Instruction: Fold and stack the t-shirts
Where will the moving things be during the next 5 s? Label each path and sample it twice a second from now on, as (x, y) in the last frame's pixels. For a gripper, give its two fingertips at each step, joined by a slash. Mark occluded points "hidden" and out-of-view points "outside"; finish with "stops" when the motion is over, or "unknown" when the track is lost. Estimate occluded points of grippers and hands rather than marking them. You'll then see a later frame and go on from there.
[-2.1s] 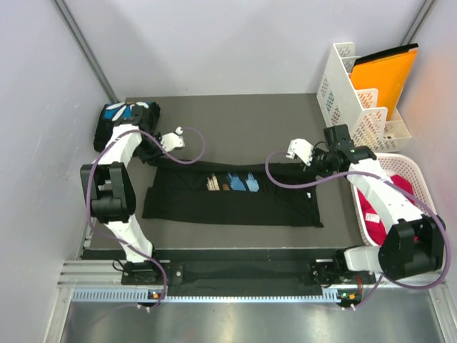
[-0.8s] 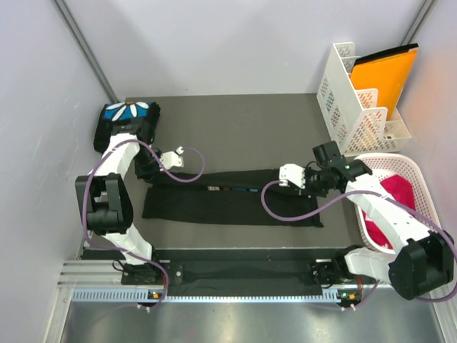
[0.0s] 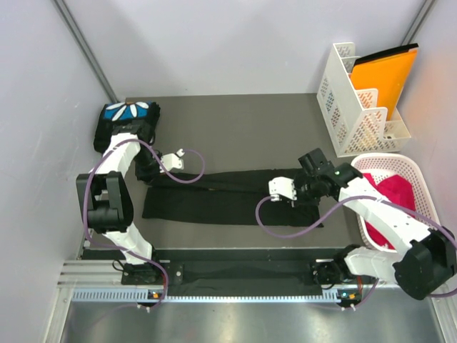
robot's left gripper: (149, 183)/(149, 183) (148, 186)/(148, 186) (148, 186)/(148, 186) (149, 185)/(149, 185) (146, 181)/(146, 187) (143, 167)/(144, 182) (151, 163)/(152, 177) (154, 161)/(154, 175) (156, 158)/(156, 171) (160, 172)/(160, 172) (161, 173)/(161, 173)
robot's right gripper: (300, 200)/(300, 200) (297, 210)/(297, 210) (296, 214)/(296, 214) (293, 219)/(293, 219) (297, 230)/(289, 211) (298, 229)/(289, 207) (295, 197)/(297, 175) (295, 177)/(297, 170) (296, 174)/(297, 170) (298, 175)/(299, 172) (297, 176)/(298, 173)

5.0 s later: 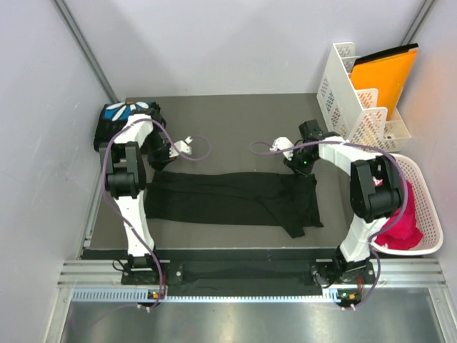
black t-shirt: (234, 200) (234, 200) (234, 200) (234, 200) (234, 200) (234, 193) (235, 183) (236, 176) stops
robot's left gripper: (161, 173)/(161, 173) (159, 176)/(159, 176) (159, 175)/(159, 175) (159, 175)/(159, 175) (159, 174)/(159, 174) (153, 170)/(153, 170) (154, 162)/(154, 162) (156, 154)/(156, 154) (149, 145)/(153, 151) (153, 158)/(156, 166) (158, 171)/(159, 179)
robot's right gripper: (297, 175)/(298, 173) (298, 173)/(298, 171) (299, 164)/(300, 163) (302, 176)/(302, 176) (302, 180)/(302, 180) (306, 170)/(306, 170) (306, 163)/(306, 163) (302, 151)/(304, 147) (300, 155)/(305, 144) (300, 166)/(305, 156) (300, 166)/(305, 156)

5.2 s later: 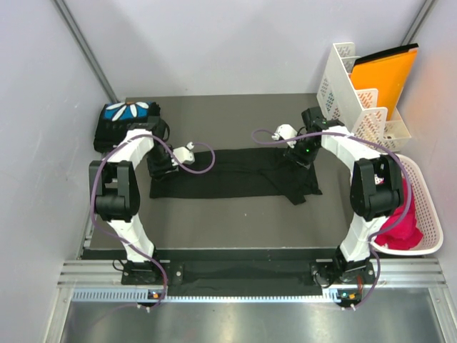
robot's left gripper: (158, 172)/(159, 180) (158, 175)/(159, 180) (159, 177)/(159, 177) (158, 174)/(158, 174) (154, 174)/(154, 174) (152, 176)/(153, 180) (151, 165)/(152, 170) (153, 168)/(154, 173) stops
robot's right gripper: (300, 167)/(304, 156) (299, 167)/(303, 157) (298, 169)/(302, 159) (297, 170)/(298, 167) (298, 170)/(298, 169) (296, 172)/(298, 166) (298, 175)/(301, 165) (288, 173)/(290, 166) (283, 169)/(284, 163) (285, 170)/(287, 164) (288, 166)/(288, 166)

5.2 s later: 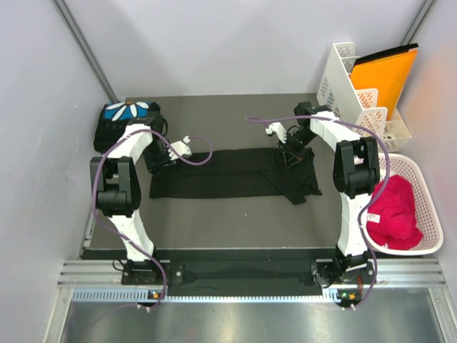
robot's left gripper: (155, 170)/(156, 175) (155, 170)/(157, 174) (157, 167)/(158, 172) (159, 168)/(160, 172) (161, 167)/(162, 172) (163, 164)/(164, 169) (167, 161)/(168, 165) (164, 158)/(165, 162) (163, 157)/(165, 161) (165, 156)/(166, 160) (168, 144)/(170, 148)
robot's right gripper: (288, 166)/(288, 166) (286, 166)/(286, 166) (275, 183)/(275, 183) (269, 190)/(269, 190) (264, 200)/(261, 193) (283, 170)/(283, 170) (290, 169)/(290, 169) (293, 167)/(293, 167) (295, 166)/(295, 166) (292, 165)/(292, 165) (293, 157)/(293, 157)

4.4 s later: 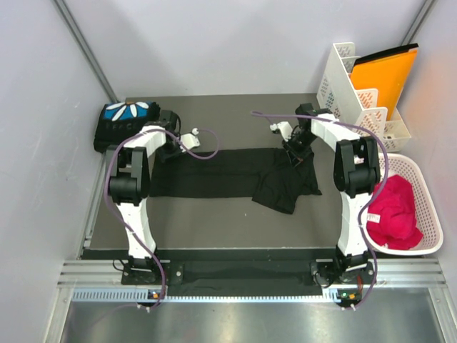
robot's left gripper: (164, 157)/(165, 161) (168, 145)/(169, 149) (170, 148)/(171, 151) (169, 152)/(170, 155) (165, 147)/(166, 150) (162, 145)/(164, 148) (158, 132)/(161, 137) (160, 137)/(164, 143) (160, 141)/(164, 147) (157, 137)/(162, 144) (156, 139)/(161, 145)
robot's right gripper: (293, 166)/(293, 166) (291, 160)/(291, 160) (296, 156)/(296, 156) (297, 154)/(297, 154) (300, 151)/(300, 151) (301, 148)/(302, 148) (298, 142)/(300, 138) (278, 173)/(278, 173) (267, 188)/(267, 188) (259, 195)/(259, 195) (255, 199)/(255, 199)

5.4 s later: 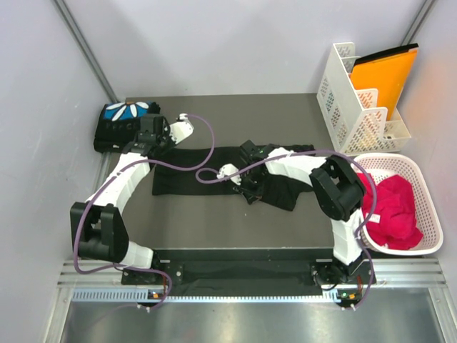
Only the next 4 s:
black t-shirt: (239, 173) (239, 173) (239, 173) (239, 173) (240, 171) (242, 163) (244, 159) stops
robot's left gripper: (156, 140)/(161, 146) (156, 140)/(161, 146) (157, 139)/(161, 146) (156, 139)/(161, 146) (156, 140)/(160, 147) (157, 142)/(160, 148) (161, 142)/(164, 149) (171, 149)/(173, 155) (173, 163)/(173, 163)
robot's right gripper: (249, 203)/(249, 203) (272, 173)/(272, 173) (288, 156)/(288, 156) (296, 151)/(296, 151) (296, 148)/(296, 148) (290, 131)/(290, 131) (288, 120)/(288, 120) (289, 101)/(293, 96) (302, 102)/(306, 97)

